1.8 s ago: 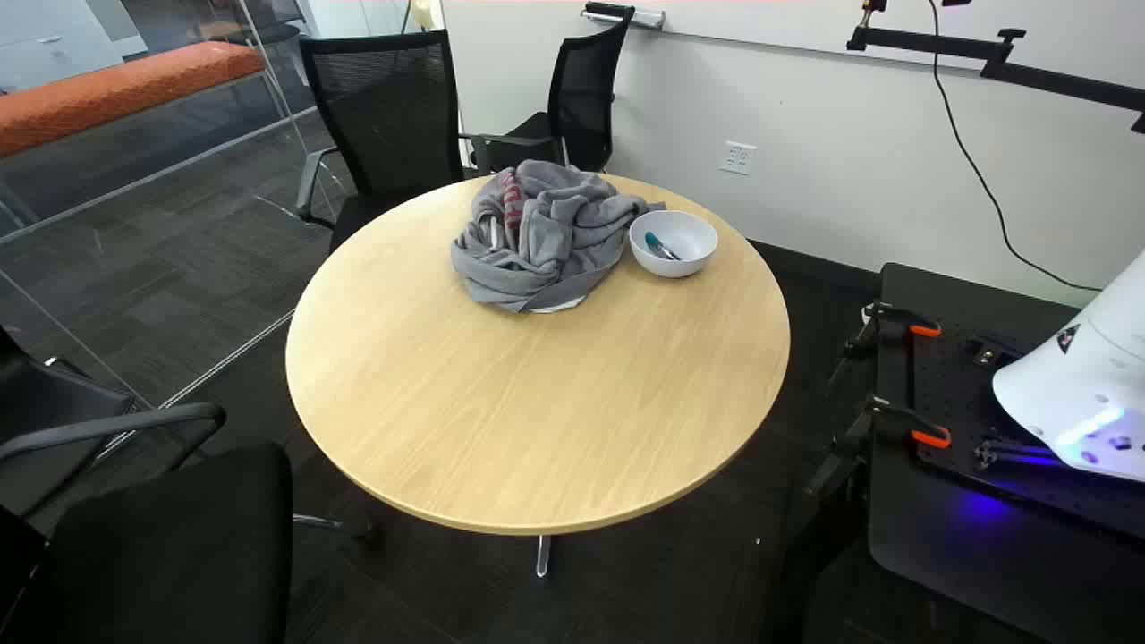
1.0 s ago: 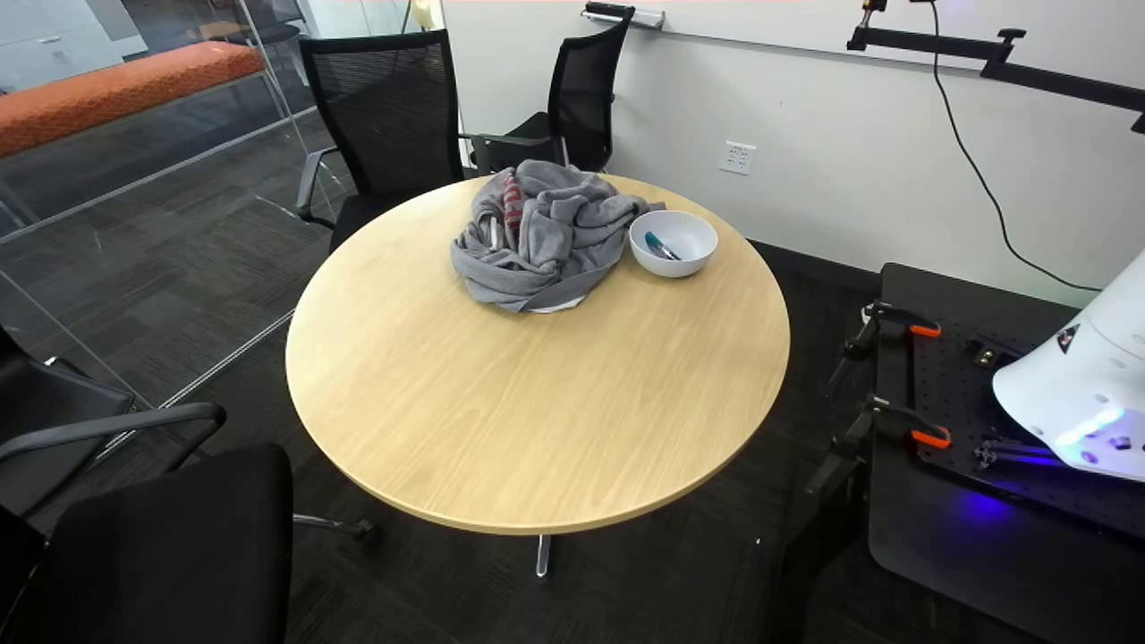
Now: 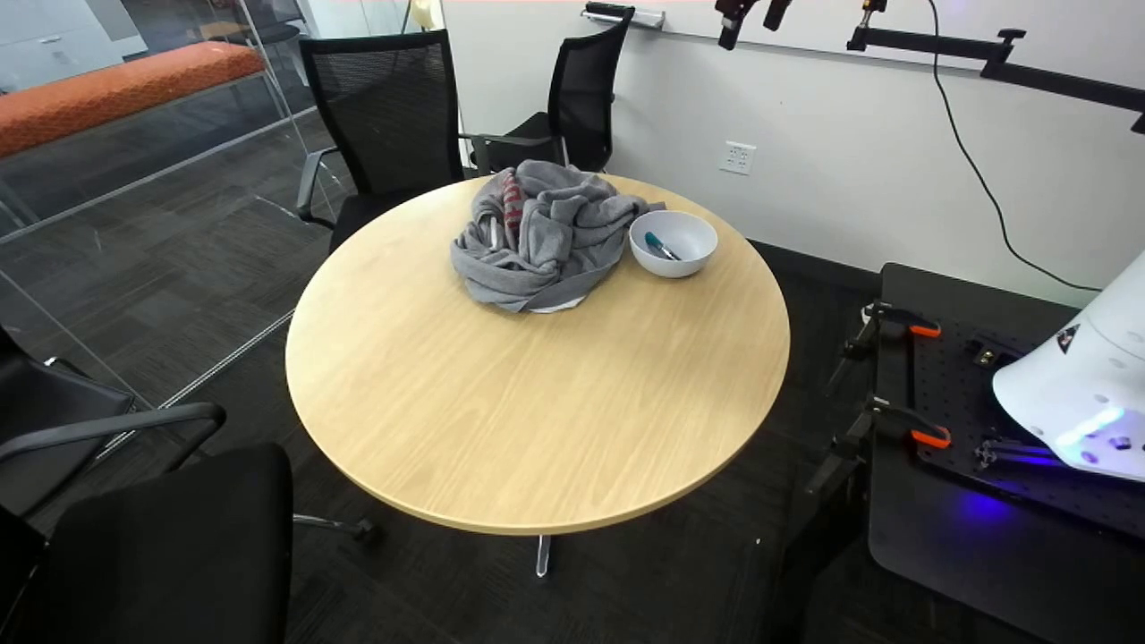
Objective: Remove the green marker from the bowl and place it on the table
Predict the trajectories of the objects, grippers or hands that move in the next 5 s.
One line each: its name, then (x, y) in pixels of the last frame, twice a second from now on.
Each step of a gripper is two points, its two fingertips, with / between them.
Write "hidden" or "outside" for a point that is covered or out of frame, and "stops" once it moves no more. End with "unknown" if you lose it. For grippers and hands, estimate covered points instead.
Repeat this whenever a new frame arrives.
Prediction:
gripper: (767, 26)/(727, 44) (710, 72)/(672, 89) (701, 123)/(664, 138) (710, 163)/(672, 176) (723, 194)/(686, 208) (722, 193)/(685, 208) (717, 197)/(681, 212) (705, 213)/(670, 228) (697, 225)/(662, 240) (687, 232)/(653, 247) (675, 240)/(649, 252)

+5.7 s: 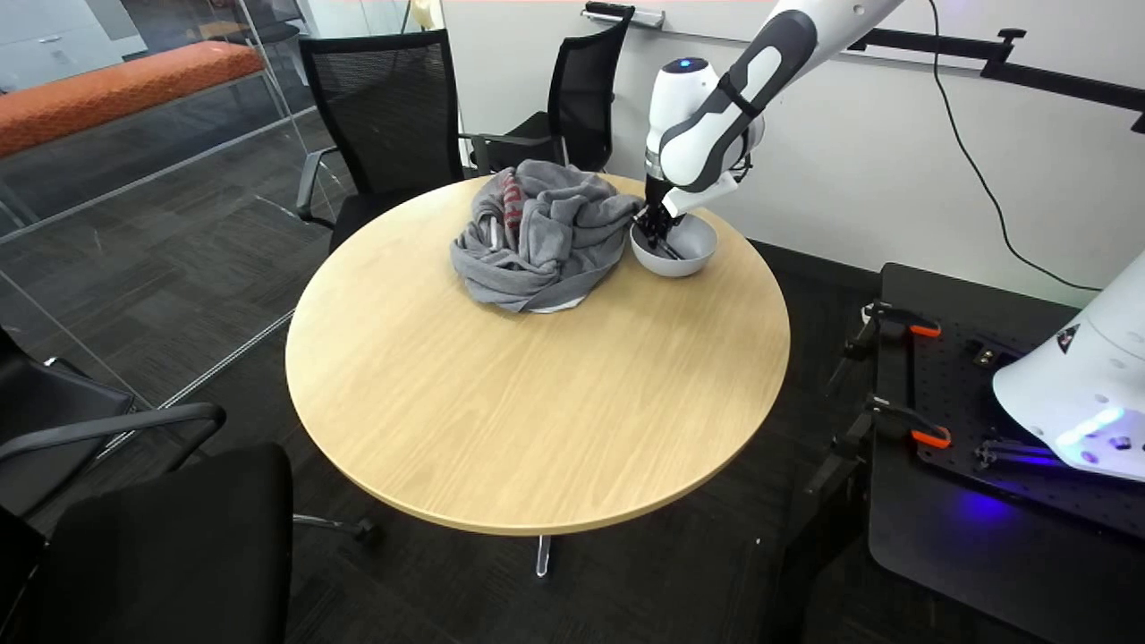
green marker: (666, 247) (675, 224) (676, 199) (648, 216) (603, 268) (572, 316) (557, 339) (548, 347) stops
gripper: (661, 242)/(654, 245) (664, 218)/(657, 221) (660, 189)/(654, 194) (627, 210)/(624, 218) (581, 268)/(580, 277) (550, 320)/(551, 329) (536, 343)/(538, 352) (529, 352)/(531, 363) (523, 336)/(529, 370) (509, 313)/(514, 356) (521, 296)/(520, 342)

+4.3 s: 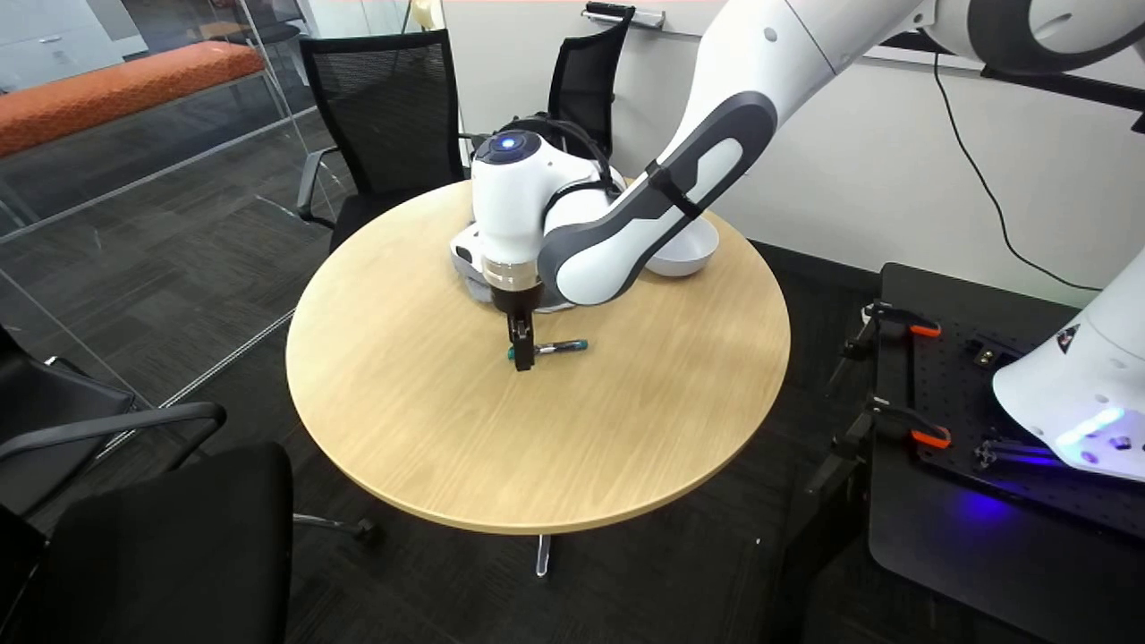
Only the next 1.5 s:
gripper: (516, 324)/(523, 366) (512, 301)/(513, 346) (539, 291)/(532, 339) (575, 279)/(560, 326)

